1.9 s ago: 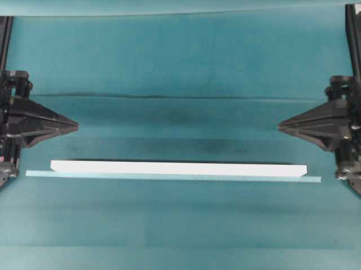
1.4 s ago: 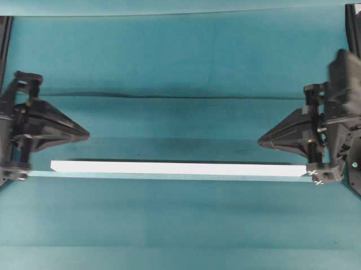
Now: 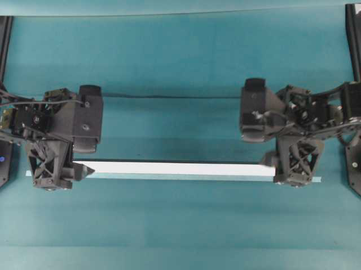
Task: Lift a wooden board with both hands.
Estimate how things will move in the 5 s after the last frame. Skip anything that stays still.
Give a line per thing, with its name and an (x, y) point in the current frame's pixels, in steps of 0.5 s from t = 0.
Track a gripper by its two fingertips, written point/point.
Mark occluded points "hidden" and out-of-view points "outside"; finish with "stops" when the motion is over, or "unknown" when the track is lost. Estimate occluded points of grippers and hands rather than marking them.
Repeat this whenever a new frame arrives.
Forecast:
long white wooden board: (179, 168) (179, 168) (179, 168) (179, 168) (179, 168) (179, 168) (179, 169) (178, 167) (178, 160) (179, 150) (181, 140)
robot's left gripper: (100, 131)/(97, 174) (100, 138)/(98, 180) (107, 144)/(105, 182) (110, 147)/(108, 183) (112, 148)/(111, 183) (111, 149)/(110, 183) (112, 165)/(111, 172) (112, 165)/(111, 171) (108, 158)/(108, 165) (106, 146)/(106, 153) (105, 135)/(105, 143)
robot's right gripper: (260, 168)/(261, 135) (255, 177)/(256, 137) (249, 184)/(251, 147) (250, 188)/(251, 152) (248, 189)/(249, 153) (245, 189)/(246, 155) (246, 176)/(246, 167) (245, 175)/(246, 166) (247, 167)/(248, 158) (254, 156)/(255, 146) (261, 147)/(262, 137)

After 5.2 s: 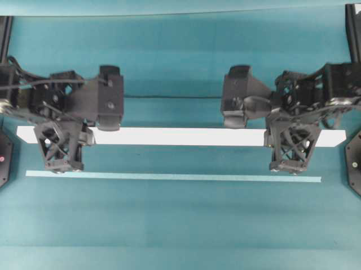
long white wooden board: (181, 136) (182, 126) (183, 114) (182, 102) (182, 94) (182, 97) (180, 113) (178, 136) (177, 147) (177, 160) (177, 163)
robot's left gripper: (103, 131)/(103, 139) (95, 120)/(95, 128) (86, 107)/(86, 116) (80, 92)/(79, 102) (81, 86)/(81, 97) (81, 86)/(80, 97) (88, 107)/(88, 116) (92, 131)/(92, 139) (100, 144)/(100, 151) (107, 151)/(107, 158) (109, 158)/(109, 164)
robot's right gripper: (263, 144)/(264, 133) (270, 133)/(272, 121) (277, 122)/(278, 109) (284, 109)/(285, 95) (285, 105)/(287, 90) (286, 102)/(287, 88) (271, 123)/(272, 111) (262, 141)/(264, 130) (253, 153)/(254, 143) (247, 169)/(248, 160) (248, 171)/(248, 162)

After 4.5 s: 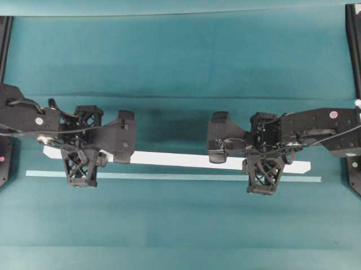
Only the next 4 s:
long white wooden board: (177, 160) (177, 163) (177, 167) (177, 167) (177, 168) (179, 168) stops
robot's left gripper: (107, 151)/(107, 158) (109, 158)/(108, 165) (111, 164)/(111, 171) (113, 165)/(113, 172) (116, 164)/(115, 170) (118, 160)/(116, 171) (123, 145)/(117, 182) (111, 116)/(105, 163) (88, 100)/(82, 152)
robot's right gripper: (247, 170)/(248, 160) (248, 171)/(248, 162) (244, 172)/(244, 163) (245, 172)/(246, 164) (243, 173)/(243, 164) (242, 188)/(246, 156) (235, 178)/(239, 145) (241, 150)/(245, 110) (255, 143)/(255, 97)

